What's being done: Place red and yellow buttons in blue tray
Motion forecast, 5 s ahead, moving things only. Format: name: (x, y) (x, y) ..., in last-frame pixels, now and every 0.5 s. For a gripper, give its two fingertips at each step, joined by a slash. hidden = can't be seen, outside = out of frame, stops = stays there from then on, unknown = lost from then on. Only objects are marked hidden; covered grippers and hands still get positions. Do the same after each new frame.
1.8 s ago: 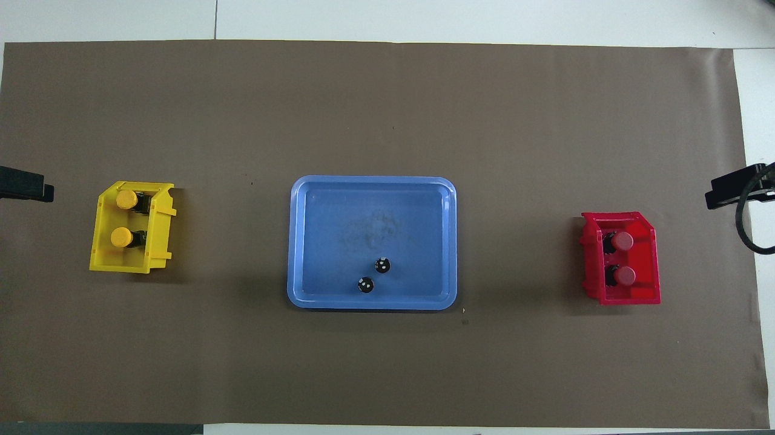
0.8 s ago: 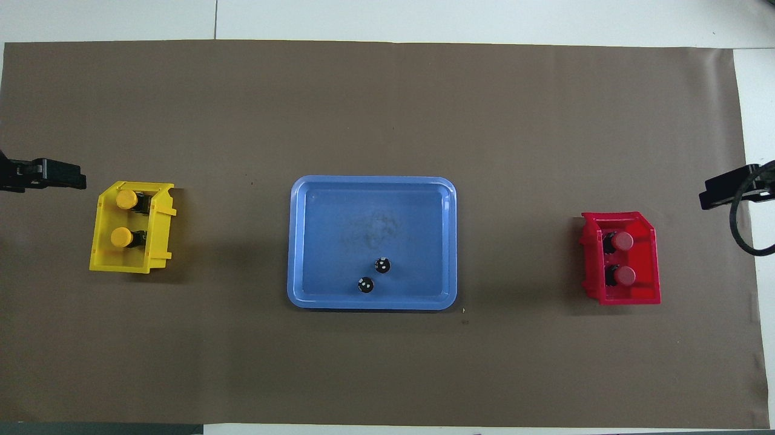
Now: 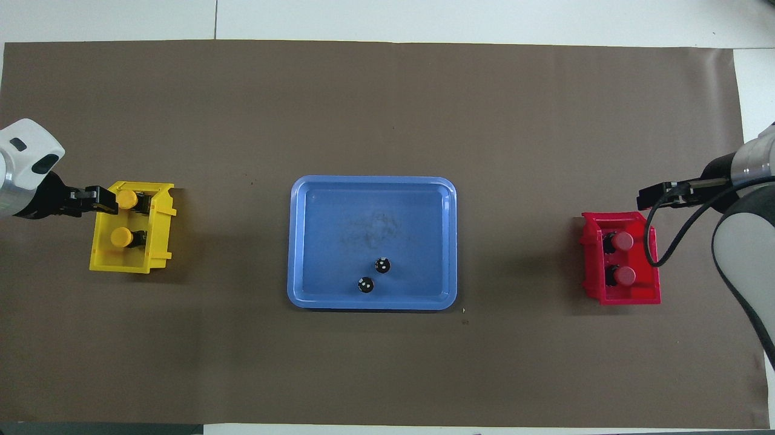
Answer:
yellow button: (127, 238) (127, 238) (127, 238) (127, 238) (127, 238) (127, 238) (128, 237) (129, 225) (196, 208) (274, 205) (321, 210)
red button: (619, 242) (619, 242) (619, 242) (619, 242) (619, 242) (616, 217) (530, 197) hidden hidden (387, 219) (387, 219)
robot's left gripper: (113, 207)/(78, 210) (122, 220)/(90, 223) (121, 227)/(89, 230) (125, 227)/(93, 229) (131, 231)/(100, 233) (132, 231)/(102, 233) (127, 230)/(107, 231) (109, 218)/(85, 221) (193, 193)/(169, 200) (281, 191)/(260, 199) (326, 192)/(307, 201)
robot's right gripper: (687, 199)/(641, 202) (640, 214)/(608, 216) (635, 223)/(607, 225) (636, 231)/(608, 232) (629, 236)/(609, 237) (643, 224)/(623, 225) (551, 172)/(527, 173) (408, 205)/(388, 205) (398, 213)/(379, 214) (404, 213)/(376, 212) (529, 172)/(491, 170)

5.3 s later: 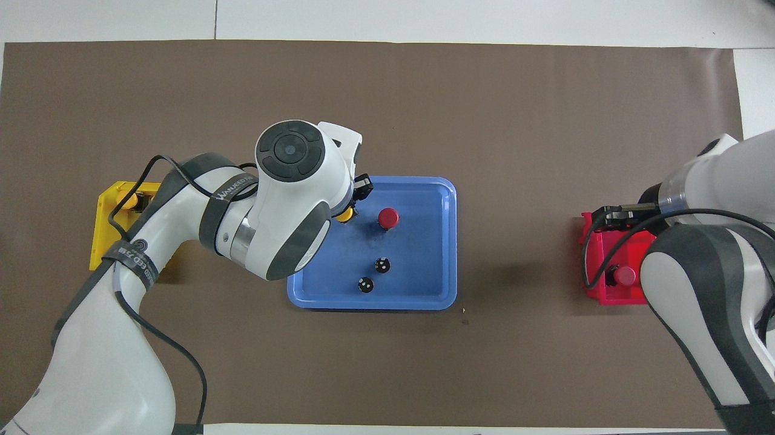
red button: (621, 275) (621, 275) (621, 275) (621, 275) (621, 275) (621, 275) (621, 275) (622, 274) (607, 252) (530, 221) (445, 215)
robot's left gripper: (349, 201)/(331, 210) (358, 206)/(340, 214) (356, 205)/(338, 213) (357, 203)/(336, 213) (346, 191)/(316, 206) (244, 165)/(207, 178) (147, 160)/(104, 168) (122, 177)/(85, 182) (127, 185)/(94, 189) (135, 194)/(104, 197) (139, 195)/(110, 198)
robot's right gripper: (632, 222)/(595, 222) (657, 248)/(624, 246) (639, 253)/(610, 252) (641, 261)/(613, 262) (644, 269)/(616, 270) (642, 274)/(615, 277) (640, 273)/(615, 275) (637, 273)/(617, 275) (662, 248)/(640, 252) (524, 215)/(499, 217) (462, 208)/(441, 209)

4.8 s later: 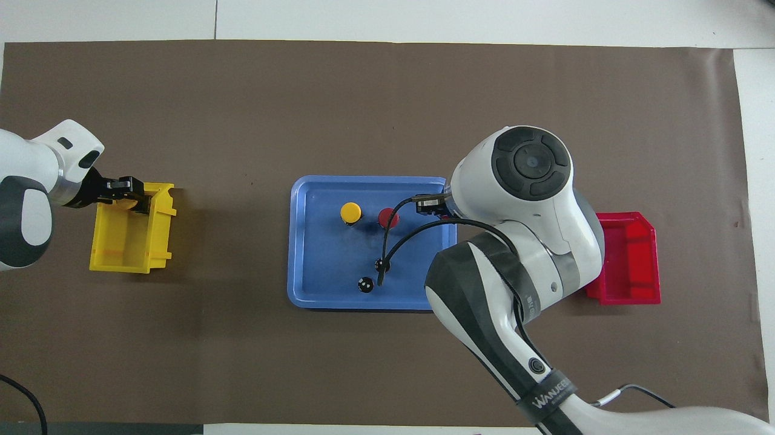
yellow button: (132, 201) (132, 201) (130, 201) (149, 179) (263, 196) (303, 211) (312, 213) stops
robot's left gripper: (139, 194)/(108, 197) (135, 196)/(114, 198) (129, 196)/(109, 198) (142, 165)/(118, 171) (286, 188)/(264, 197) (309, 199)/(290, 207) (319, 203)/(301, 210) (325, 203)/(305, 211) (327, 193)/(291, 209) (271, 181)/(221, 196) (152, 180)/(94, 190)
robot's right gripper: (461, 209)/(439, 210) (458, 210)/(438, 211) (446, 219)/(426, 221) (452, 218)/(423, 221) (545, 171)/(493, 167) (717, 165)/(654, 153) outside/(738, 192) outside/(752, 196) outside/(739, 192) outside/(732, 195) outside/(728, 196)

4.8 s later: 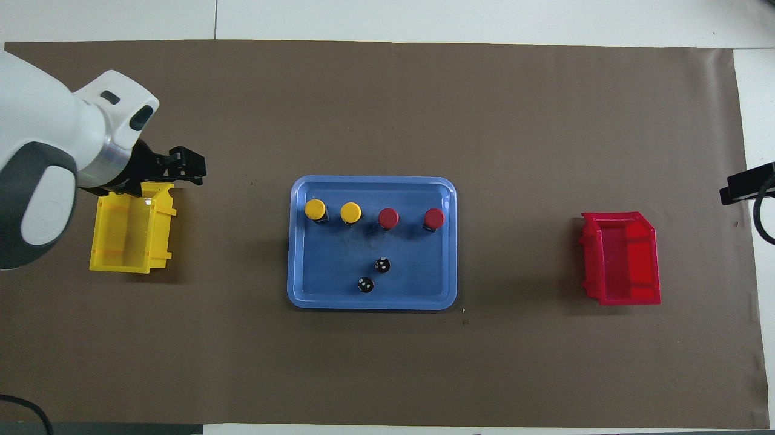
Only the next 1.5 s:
robot's left gripper: (198, 177)/(143, 189) (100, 185)/(39, 192) (80, 194)/(15, 195) (75, 195)/(9, 194)

